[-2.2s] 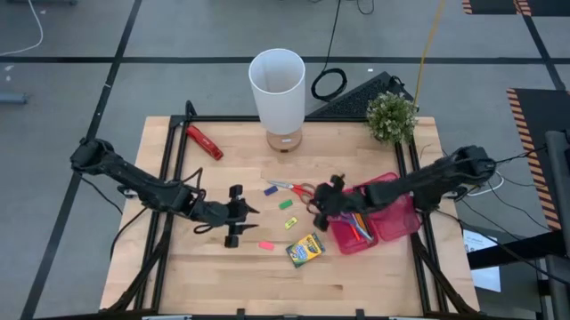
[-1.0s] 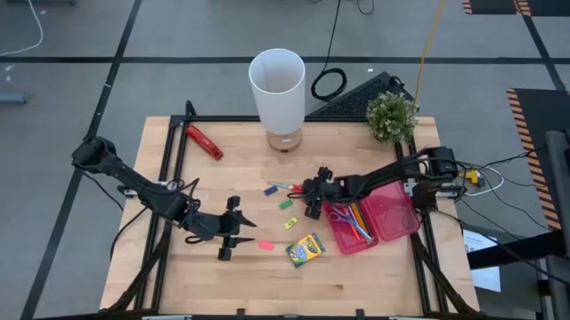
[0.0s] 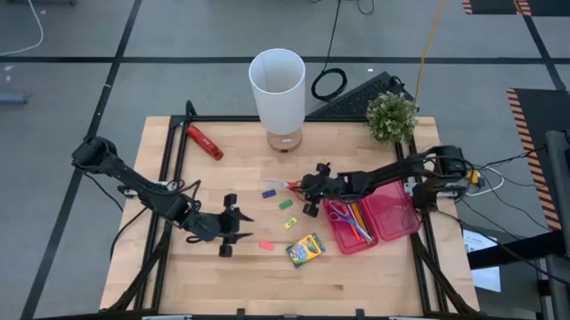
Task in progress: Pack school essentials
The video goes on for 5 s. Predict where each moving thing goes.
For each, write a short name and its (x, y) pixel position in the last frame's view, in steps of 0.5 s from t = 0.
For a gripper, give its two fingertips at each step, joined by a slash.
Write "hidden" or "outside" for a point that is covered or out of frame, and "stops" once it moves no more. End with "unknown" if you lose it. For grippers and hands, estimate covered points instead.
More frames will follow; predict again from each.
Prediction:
red-handled scissors: (294, 186) (292, 204) (293, 210) (294, 212) (294, 211) (294, 211) (294, 211) (271, 196) (266, 186) (276, 192) (278, 193)
robot's left gripper: (255, 222)/(253, 234) (258, 211)/(259, 223) (268, 206)/(269, 217) (280, 201)/(283, 217) (286, 210)/(289, 223) (291, 208)/(293, 217) (292, 212)/(293, 213) (273, 197)/(273, 199) (264, 187)/(264, 189) (274, 194)/(274, 196) (276, 194)/(276, 197)
robot's right gripper: (299, 190)/(301, 186) (299, 204)/(299, 199) (301, 210)/(300, 205) (300, 210)/(299, 206) (300, 212)/(299, 208) (299, 212)/(298, 208) (299, 215)/(297, 205) (294, 220)/(298, 200) (287, 215)/(291, 198) (274, 219)/(276, 203) (266, 220)/(268, 206)

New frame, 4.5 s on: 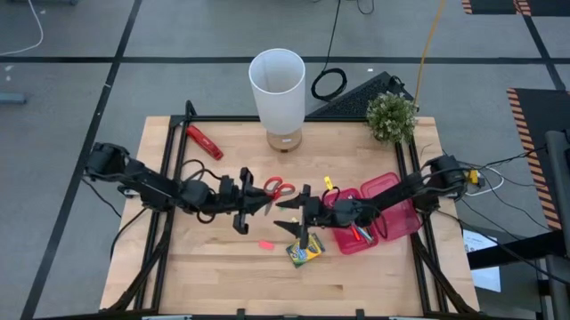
red-handled scissors: (276, 192) (278, 193) (278, 195) (283, 199) (301, 205) (330, 207) (346, 204) (351, 205) (350, 210) stops
robot's left gripper: (274, 194)/(274, 196) (276, 194)/(276, 197) (276, 196)/(275, 199) (276, 196)/(275, 207) (262, 203)/(260, 220) (258, 229)/(255, 243) stops
robot's right gripper: (274, 219)/(276, 203) (266, 220)/(268, 206) (267, 213)/(267, 213) (274, 213)/(274, 213) (312, 231)/(312, 231) (350, 240)/(350, 240) (361, 236)/(361, 236) (364, 234)/(364, 234) (364, 236)/(364, 235) (364, 237)/(365, 236) (350, 231)/(353, 227)

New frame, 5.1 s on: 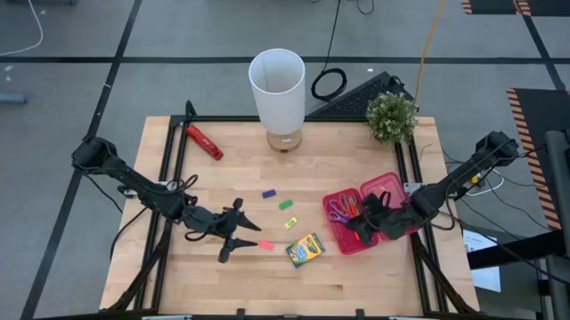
pink eraser: (266, 245) (266, 245) (266, 245) (266, 245) (268, 245) (268, 247) (268, 252) (267, 257) (268, 256) (273, 258) (306, 249)
robot's left gripper: (261, 232)/(258, 245) (257, 230)/(255, 244) (263, 238)/(261, 251) (263, 241)/(262, 248) (264, 242)/(264, 247) (265, 245)/(265, 249) (264, 254)/(262, 260) (265, 255)/(263, 260) (266, 252)/(264, 258) (267, 249)/(265, 258) (266, 239)/(264, 254)
robot's right gripper: (345, 226)/(347, 222) (332, 214)/(333, 207) (327, 218)/(328, 210) (325, 220)/(327, 212) (323, 220)/(324, 212) (295, 248)/(294, 239) (274, 260)/(272, 253) (274, 259)/(272, 253) (272, 258)/(271, 256) (276, 259)/(276, 259) (307, 251)/(307, 251)

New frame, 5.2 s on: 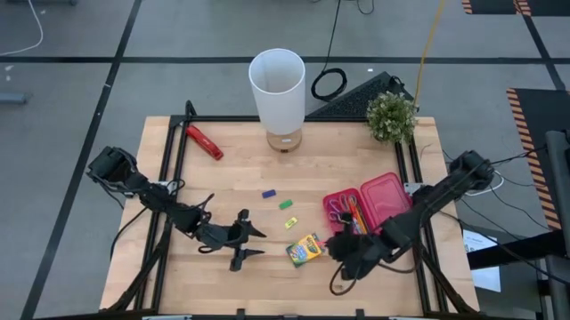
pink eraser: (324, 244) hidden hidden hidden hidden hidden (347, 231) stops
robot's left gripper: (266, 238)/(264, 253) (268, 238)/(266, 253) (267, 240)/(265, 255) (267, 241)/(265, 257) (267, 241)/(265, 257) (269, 223)/(270, 237) (260, 215)/(264, 228) (252, 219)/(257, 232) stops
robot's right gripper: (324, 245)/(324, 244) (346, 240)/(346, 240) (348, 233)/(348, 233) (350, 238)/(348, 232) (345, 230)/(342, 219) (325, 225)/(325, 215) (297, 228)/(296, 219) (290, 227)/(288, 215) (292, 224)/(289, 214) (292, 226)/(290, 218) (292, 224)/(291, 220)

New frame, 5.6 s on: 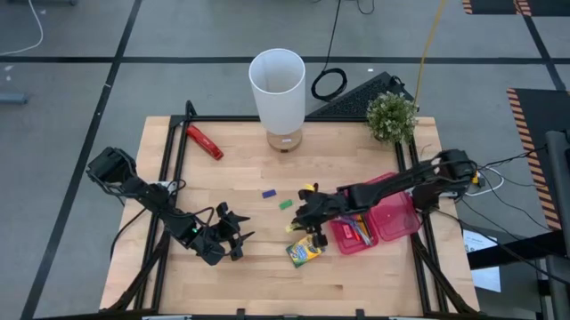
yellow eraser: (291, 227) (315, 232) hidden hidden hidden hidden hidden hidden hidden hidden hidden
robot's left gripper: (250, 219)/(255, 233) (251, 217)/(256, 230) (254, 214)/(258, 227) (257, 211)/(261, 224) stops
robot's right gripper: (293, 229)/(291, 224) (313, 229)/(313, 225) (334, 238)/(336, 234) (347, 232)/(351, 229) (349, 232)/(353, 230) (348, 234)/(355, 230) (345, 232)/(349, 230) (342, 236)/(344, 235) (346, 232)/(348, 231) stops

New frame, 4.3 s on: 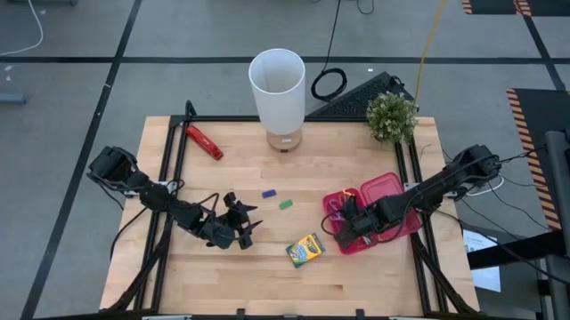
green eraser: (286, 204) (286, 204) (286, 204) (286, 204) (286, 204) (286, 204) (286, 204) (285, 209) (284, 220) (283, 234) (284, 242)
robot's left gripper: (258, 208)/(262, 221) (258, 208)/(262, 221) (258, 206)/(263, 219) (267, 194)/(272, 207) (282, 201)/(286, 213) (285, 199)/(288, 211) (285, 203)/(286, 208) (285, 207)/(285, 212) (284, 217)/(284, 223) (284, 236)/(283, 241) (283, 242)/(282, 248)
robot's right gripper: (343, 232)/(345, 230) (348, 230)/(350, 229) (337, 234)/(339, 232) (326, 225)/(326, 222) (326, 227)/(327, 224) (327, 228)/(327, 226) (327, 228)/(327, 226) (324, 224)/(324, 221) (309, 236)/(308, 230) (295, 254)/(292, 245) (286, 249)/(284, 242)

